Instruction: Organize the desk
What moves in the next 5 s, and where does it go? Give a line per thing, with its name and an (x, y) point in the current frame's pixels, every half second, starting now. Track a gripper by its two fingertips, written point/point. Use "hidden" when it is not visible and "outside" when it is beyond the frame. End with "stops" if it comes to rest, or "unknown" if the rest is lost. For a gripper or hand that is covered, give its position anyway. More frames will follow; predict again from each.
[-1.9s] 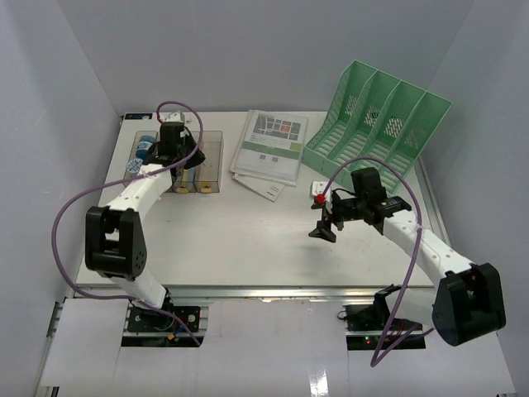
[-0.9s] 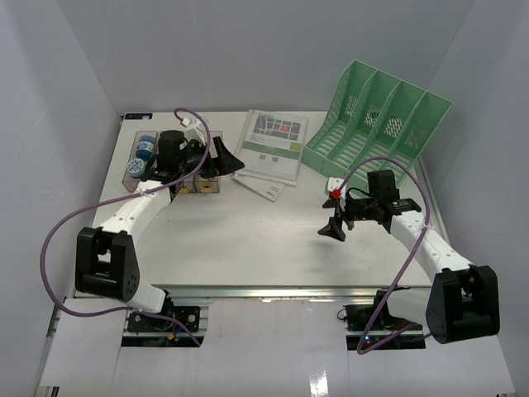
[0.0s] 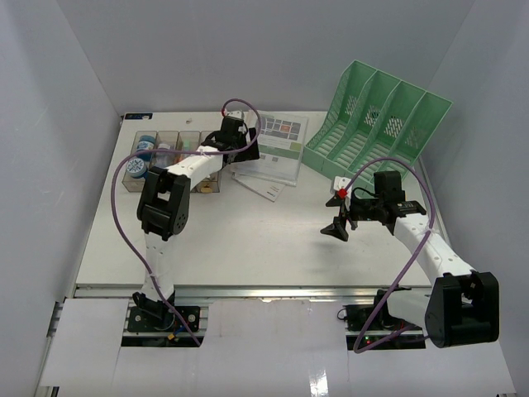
document in clear plastic sleeve: (269, 147) (270, 147) (270, 147) (272, 147) (272, 151) (271, 155) (270, 157) (270, 157) (270, 167) (271, 186) (273, 188)
robot's left gripper: (232, 157)/(255, 154) (229, 161)/(252, 160) (238, 163)/(243, 162) (245, 160)/(245, 160) (244, 157)/(245, 157) (242, 167)/(243, 167) (239, 174)/(244, 173) (236, 174)/(242, 174) (243, 175)/(244, 175) (246, 204)/(247, 204) (253, 208)/(254, 208)
robot's right gripper: (320, 230)/(326, 205) (320, 231)/(325, 205) (320, 231)/(325, 205) (319, 234)/(324, 209) (318, 232)/(324, 208) (318, 232)/(324, 208) (318, 233)/(324, 208) (318, 233)/(324, 209) (318, 236)/(322, 212) (307, 229)/(313, 209) (275, 238)/(280, 210)

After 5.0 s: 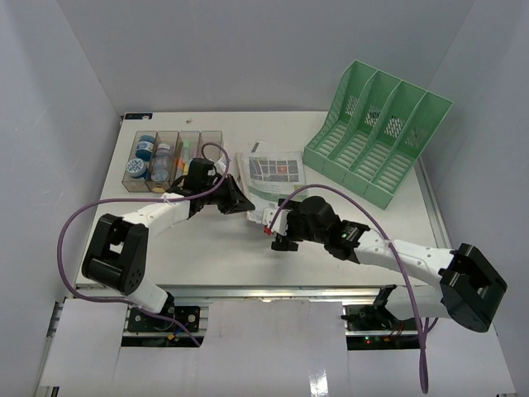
document in clear plastic sleeve: (273, 188) (274, 189) (273, 195) (272, 199) (272, 201) (270, 197) (271, 153) (296, 117) (319, 89) (328, 85) (341, 96)
robot's left gripper: (254, 207)/(254, 207) (256, 203)/(256, 202) (243, 204)/(258, 194) (237, 215)/(253, 201) (249, 204)/(258, 195) (257, 189)/(257, 189) (267, 148)/(267, 148) (296, 104)/(296, 104) (312, 83)/(312, 83) (321, 85)/(321, 85) (332, 101)/(333, 102)
robot's right gripper: (275, 237)/(280, 209) (271, 219)/(275, 206) (278, 218)/(279, 217) (283, 221)/(284, 220) (283, 224)/(283, 223) (285, 238)/(287, 209) (338, 206)/(355, 183) (355, 203)/(375, 182) stops

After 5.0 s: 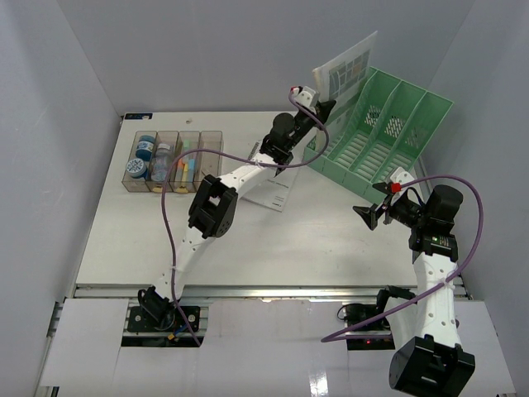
document in clear plastic sleeve: (341, 95) (332, 103) stops
white spiral-bound manual: (269, 175) (269, 175) (269, 175) (269, 175) (271, 177) (274, 191) (273, 209) (272, 208) (276, 202) (281, 200) (288, 206)
robot's left gripper: (333, 99)/(333, 99) (308, 107)/(331, 117) (234, 145)/(257, 146) (238, 176)/(258, 177) (247, 182)/(250, 181) (250, 193)/(250, 193) (250, 214)/(250, 214) (249, 216)/(249, 216) (250, 215)/(250, 215) (254, 213)/(255, 213) (259, 205)/(265, 211)
robot's right gripper: (354, 206)/(373, 185) (350, 211)/(367, 190) (346, 219)/(359, 199) (345, 220)/(359, 200) (345, 220)/(359, 200) (317, 237)/(327, 214) (285, 237)/(292, 210) (302, 191)/(320, 181) (296, 191)/(312, 189) (296, 189)/(296, 189) (302, 201)/(302, 200)

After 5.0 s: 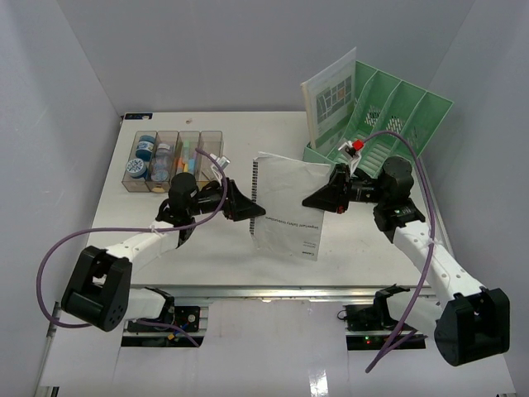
white spiral-bound manual: (288, 206) (288, 209) (287, 189) (296, 149) (343, 115) (350, 109) (350, 123) stops
robot's left gripper: (259, 206)/(265, 211) (270, 204)/(267, 217) (278, 209)/(278, 210) (292, 160)/(293, 161) (338, 128)/(339, 128) (347, 123)/(348, 124) (340, 122)/(361, 137) (269, 133)/(294, 155) (208, 212)/(231, 231) (206, 217)/(229, 234) unknown
robot's right gripper: (302, 200)/(302, 199) (304, 206)/(304, 205) (304, 202)/(306, 187) (343, 180)/(371, 165) (352, 201)/(379, 190) (352, 199)/(380, 188) (356, 196)/(384, 186) (359, 200)/(386, 191) (366, 207)/(393, 205) (374, 205)/(403, 206) unknown

